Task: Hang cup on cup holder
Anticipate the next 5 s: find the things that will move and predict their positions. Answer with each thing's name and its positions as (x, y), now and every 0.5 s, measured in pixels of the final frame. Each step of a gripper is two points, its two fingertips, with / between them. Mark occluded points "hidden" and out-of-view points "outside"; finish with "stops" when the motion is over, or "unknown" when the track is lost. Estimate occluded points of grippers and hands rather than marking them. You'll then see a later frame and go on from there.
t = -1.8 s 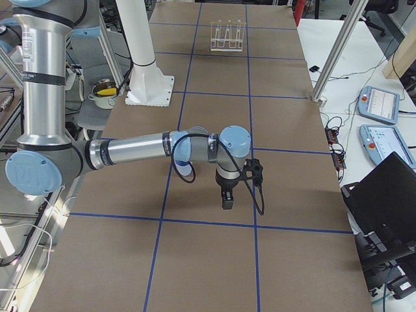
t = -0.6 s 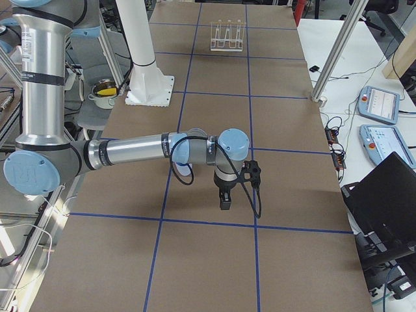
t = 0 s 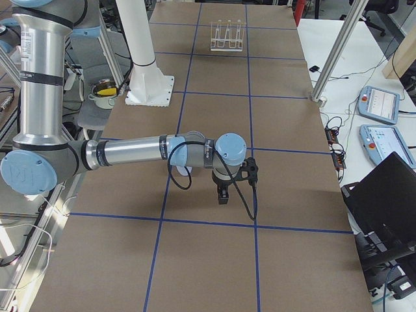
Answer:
robot's left gripper: outside outside outside outside outside outside outside outside outside/(229, 1) (240, 9)/(238, 11) (240, 21)/(242, 21)
robot's right gripper: (219, 176)/(221, 198) (217, 176)/(220, 198) (207, 174)/(209, 194) (194, 160)/(196, 178) (187, 159)/(190, 177) (183, 160)/(186, 178) (182, 164)/(184, 173) (188, 160)/(188, 161) (203, 145)/(203, 146) (229, 118)/(229, 119) (237, 91)/(237, 92)

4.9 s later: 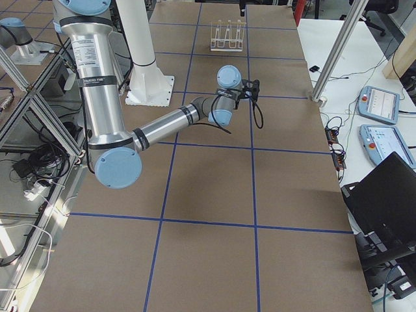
light blue cup: hidden hidden hidden hidden (224, 38) (221, 36) (218, 35) (216, 34) stops
robot's left gripper: (240, 19)/(241, 19) (237, 30)/(239, 28) (237, 36)/(241, 29) (230, 38)/(237, 27) (221, 38)/(229, 25) (218, 36)/(227, 22) (213, 37)/(223, 23) (209, 37)/(219, 23) (208, 39)/(218, 25) (209, 39)/(218, 26) (209, 39)/(217, 28)
robot's right gripper: (237, 96)/(237, 97) (230, 72)/(230, 73) (226, 62)/(226, 63) (223, 56)/(223, 57) (220, 46)/(219, 46) (214, 42)/(214, 43) (212, 43)/(212, 43) (211, 41)/(210, 42) stops

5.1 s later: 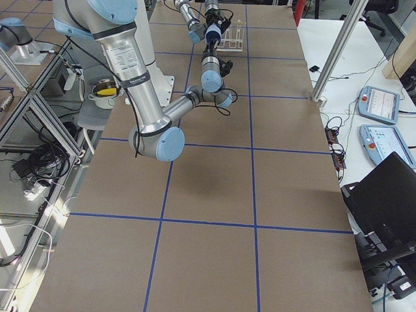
light blue cup: (213, 34) (215, 34) (231, 27) (250, 19) (267, 11) (263, 11) (257, 12) (247, 15) (238, 18) (237, 20) (237, 22)
robot's left gripper: (209, 39)/(217, 29) (210, 39)/(217, 28) (227, 34)/(232, 23) (249, 26)/(254, 18) (263, 11)/(267, 8) (263, 6)/(265, 8) (253, 10)/(254, 13) (240, 11)/(241, 16) (236, 14)/(237, 19) (235, 15)/(235, 21) (235, 18)/(235, 24)
robot's right gripper: (211, 39)/(209, 43) (217, 38)/(210, 53) (227, 49)/(222, 67) (244, 75)/(243, 95) (253, 121)/(255, 140) (264, 146)/(269, 166) (264, 161)/(271, 181) (259, 160)/(266, 180) (258, 158)/(265, 178) (258, 157)/(265, 177) (257, 154)/(264, 174)

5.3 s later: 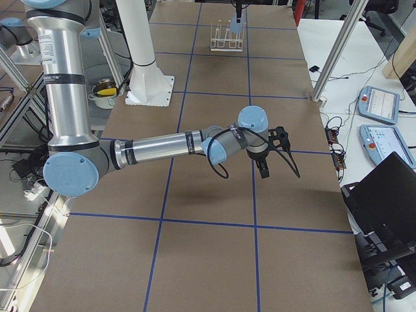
light blue cup: (237, 23) (237, 25) (238, 26) (239, 28) (239, 29) (238, 31) (237, 37) stops
robot's left gripper: (236, 18)/(236, 24) (237, 19)/(237, 25) (238, 21)/(238, 26) (239, 23)/(239, 28) (239, 24)/(239, 30) (238, 25)/(238, 30) (238, 25)/(238, 32) (238, 23)/(237, 30) (241, 11)/(239, 18) outside/(238, 3) outside/(234, 1)
robot's right gripper: (257, 154)/(264, 174) (257, 155)/(263, 174) (256, 155)/(262, 174) (255, 150)/(260, 169) (254, 149)/(260, 168) (254, 149)/(260, 169) (254, 149)/(259, 169) (254, 150)/(260, 169) (252, 151)/(257, 170) (244, 164)/(250, 183) (240, 162)/(245, 182)

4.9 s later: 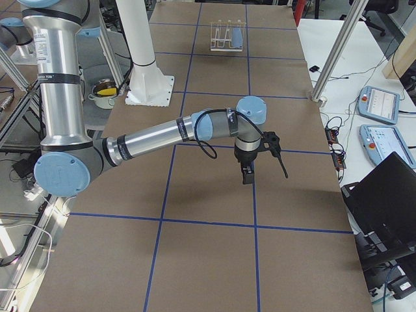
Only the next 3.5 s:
robot's right gripper: (240, 163)/(245, 182) (238, 164)/(242, 184) (236, 166)/(240, 186) (236, 166)/(240, 186) (236, 166)/(240, 186) (236, 166)/(240, 186) (236, 166)/(240, 186) (235, 169)/(238, 189)

